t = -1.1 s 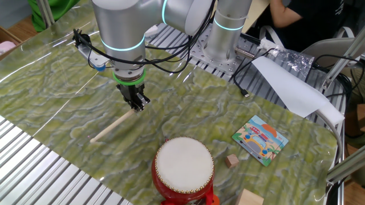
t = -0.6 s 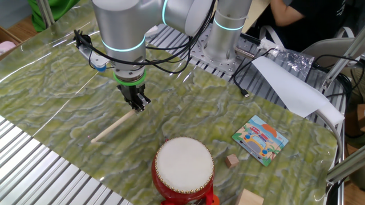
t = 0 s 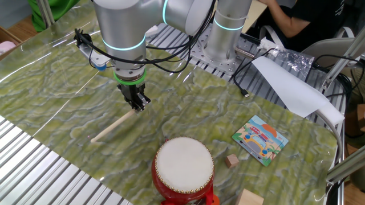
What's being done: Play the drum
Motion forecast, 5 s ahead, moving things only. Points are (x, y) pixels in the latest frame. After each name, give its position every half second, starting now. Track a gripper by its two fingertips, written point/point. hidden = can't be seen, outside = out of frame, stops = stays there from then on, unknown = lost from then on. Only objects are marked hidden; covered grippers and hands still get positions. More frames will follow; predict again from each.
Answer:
gripper: (137, 111)/(135, 109) (135, 110)/(133, 108) (135, 110)/(133, 108) (136, 110)/(133, 108) (136, 112)/(134, 110) (137, 114)/(135, 112) (137, 116)/(135, 114) stops

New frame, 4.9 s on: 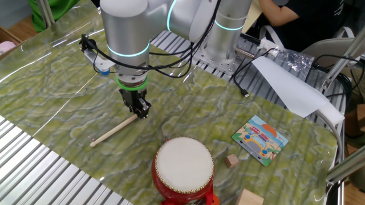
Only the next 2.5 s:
gripper: (140, 117)/(132, 110) (140, 103)/(136, 100) (151, 86)/(151, 86) (163, 70)/(163, 70) (171, 58)/(171, 58) (172, 51)/(172, 51)

